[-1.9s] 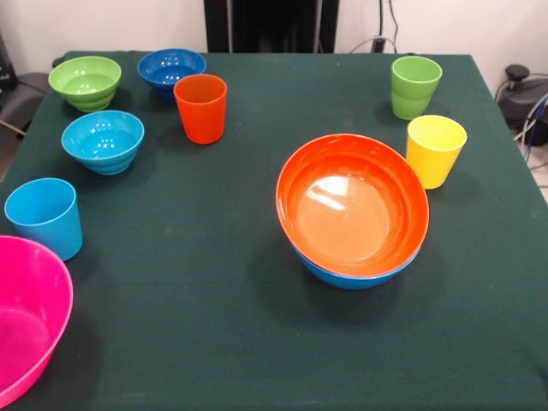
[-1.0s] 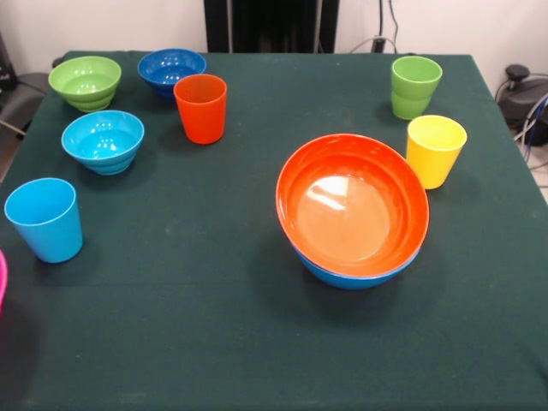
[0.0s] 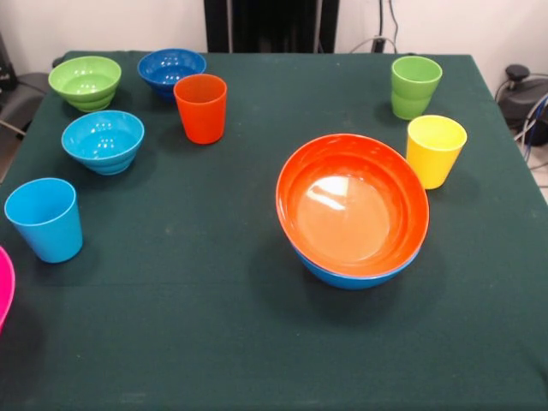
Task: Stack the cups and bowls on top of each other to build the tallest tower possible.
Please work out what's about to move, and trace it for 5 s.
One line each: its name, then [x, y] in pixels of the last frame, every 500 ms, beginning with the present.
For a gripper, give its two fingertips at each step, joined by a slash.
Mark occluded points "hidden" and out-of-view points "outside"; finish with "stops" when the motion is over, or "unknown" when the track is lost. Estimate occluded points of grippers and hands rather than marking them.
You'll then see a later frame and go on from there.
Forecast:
large pink bowl: [3, 293] [11, 307] [12, 311] [13, 313] [14, 313] [14, 313] [15, 315] [21, 317] [36, 332] [43, 336] [43, 336]
gripper: outside [3, 357]/outside [6, 351]/outside [9, 349]/outside outside [2, 343]/outside [2, 363]/outside [8, 369]/outside [47, 371]/[16, 355] [67, 370]/[37, 354] [60, 365]/[30, 348]

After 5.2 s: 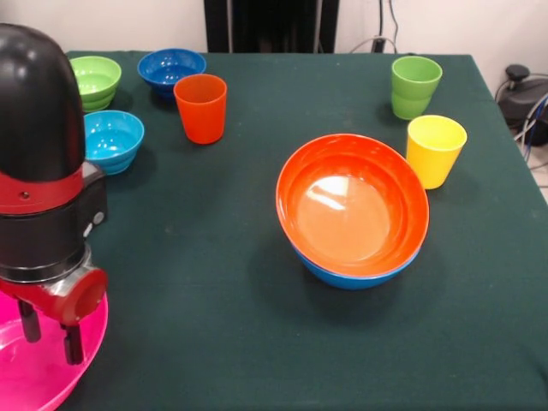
large pink bowl: [43, 336] [58, 332] [77, 328] [92, 322] [94, 315] [94, 287] [94, 281] [94, 281] [94, 281] [93, 282] [85, 293]
light blue cup: [45, 219] [45, 219] [45, 219] [45, 219] [45, 219] [35, 215] [39, 214] [39, 214] [35, 216] [14, 221] [2, 225]
gripper: [66, 361]/[36, 344] [101, 349]/[71, 332] [131, 321]/[103, 303] [159, 301]/[133, 282] [146, 291]/[123, 272] [67, 229]/[50, 207] [47, 222]/[31, 200] [49, 223]/[32, 200] [44, 235]/[27, 213] [40, 269]/[24, 247] [31, 284]/[16, 263]

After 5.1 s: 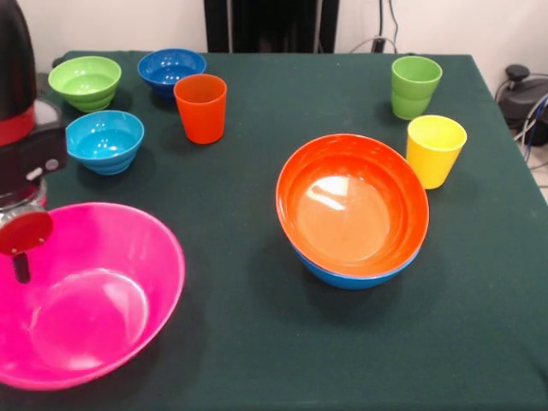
large pink bowl: [84, 295] [63, 308] [59, 311] [85, 273] [100, 234] [96, 213] [110, 190] [128, 173] [137, 163] [163, 157] [191, 154]
light blue cup: [0, 225] hidden hidden [12, 164] [8, 155] [3, 137] [15, 110] [35, 91] [46, 81] [77, 76] [106, 74]
gripper: [28, 282]/[16, 264] outside outside [33, 221]/[33, 221] [44, 182]/[44, 182] [40, 172]/[40, 172] [49, 145]/[49, 145] [74, 127]/[74, 127] [76, 117]/[76, 117] [100, 111]/[100, 111] [144, 111]/[143, 111]

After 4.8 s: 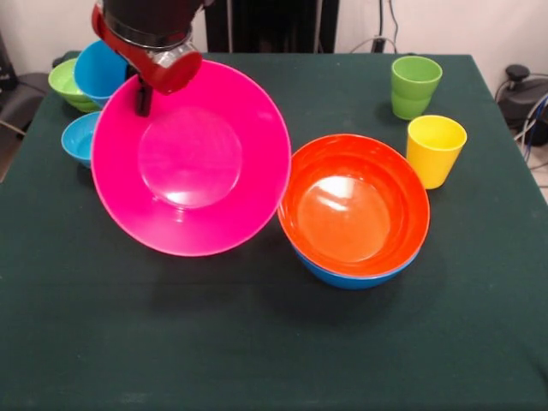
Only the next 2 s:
large pink bowl: [191, 158] [192, 148] [167, 135] [172, 126] [200, 126]
light blue cup: [106, 78] [105, 67] [84, 49] [86, 37] [111, 37]
gripper: [135, 112]/[135, 111] [143, 104]/[143, 104] [111, 90]/[111, 90] [111, 73]/[110, 73] [144, 77]/[144, 77]

